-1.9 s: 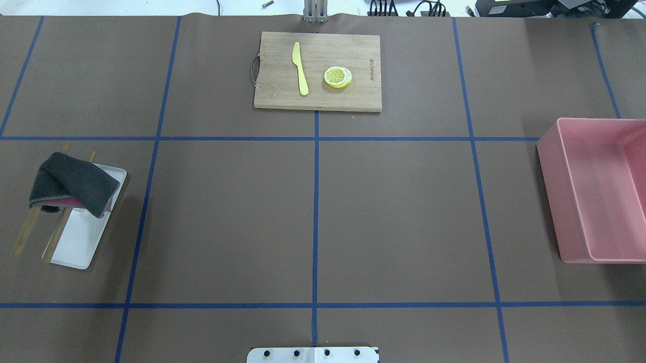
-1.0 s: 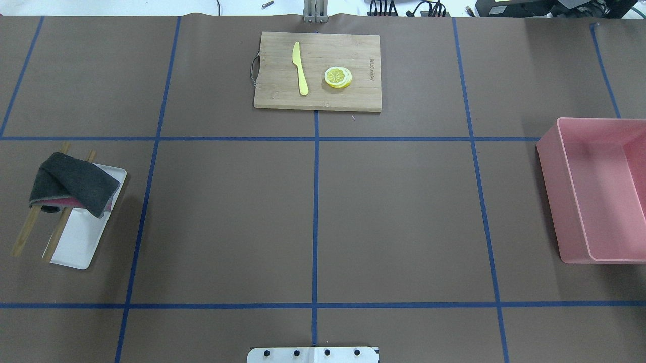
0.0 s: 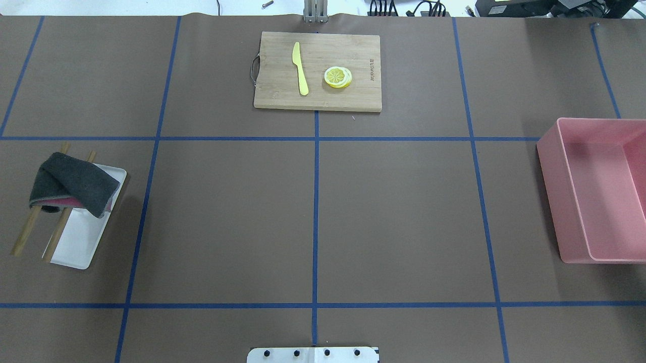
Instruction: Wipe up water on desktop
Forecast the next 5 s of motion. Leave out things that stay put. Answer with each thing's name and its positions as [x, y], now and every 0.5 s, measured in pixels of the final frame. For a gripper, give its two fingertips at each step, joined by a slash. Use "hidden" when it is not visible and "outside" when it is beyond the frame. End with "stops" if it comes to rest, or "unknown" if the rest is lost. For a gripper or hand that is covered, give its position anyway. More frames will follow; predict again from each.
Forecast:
dark grey cloth: [74, 184] [74, 184] [74, 184] [74, 184] [74, 184] [76, 178] [104, 150] [167, 120] [220, 108] [252, 113] [279, 129]
robot's left gripper: outside outside [8, 156]/[36, 164] [39, 168]/[55, 173] [49, 168]/[54, 170] [53, 165]/[53, 165] [86, 129]/[87, 129] [160, 100]/[160, 100] [227, 85]/[227, 84] [275, 96]/[275, 95] [299, 116]/[299, 116]
robot's right gripper: outside outside outside outside outside outside outside [521, 123]/[555, 110] [388, 150]/[423, 130] [332, 165]/[366, 145] [329, 162]/[350, 150]

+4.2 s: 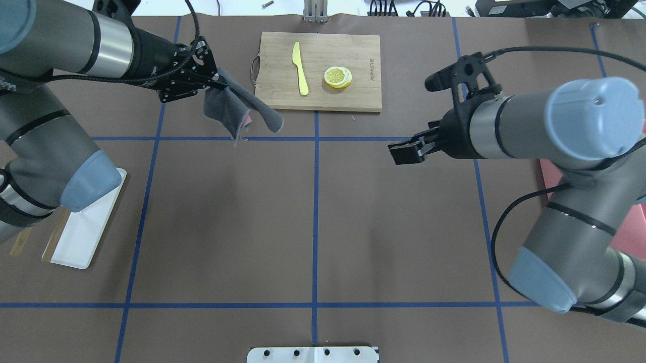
dark grey cloth: [237, 105] [265, 120] [292, 136] [319, 148] [372, 157] [379, 152] [439, 169] [455, 182] [432, 188] [330, 195] [326, 192]
robot's left gripper: [251, 85]/[251, 85] [291, 107]/[291, 107] [300, 120]/[301, 120] [287, 125]/[291, 120] [181, 114]/[214, 92] [17, 96]/[52, 98] outside outside outside stops
robot's right gripper: [353, 161]/[389, 140] [327, 165]/[357, 147] [335, 156]/[342, 152] [342, 149]/[343, 148] [370, 129]/[371, 129] [429, 123]/[431, 123] [477, 148]/[478, 148] [519, 186]/[520, 185] [409, 185]/[411, 185] [319, 195]/[320, 195] [379, 207]/[381, 207]

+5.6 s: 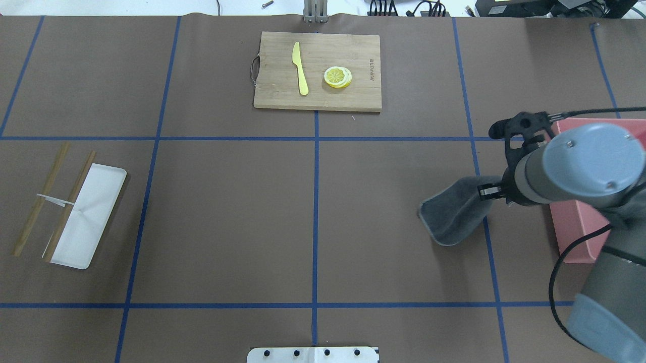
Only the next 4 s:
dark grey cloth: [460, 209] [539, 170] [620, 187] [617, 194] [614, 201] [612, 207] stops
robot's right gripper: [500, 191]/[502, 191] [593, 159]/[595, 159] outside outside outside outside outside outside outside

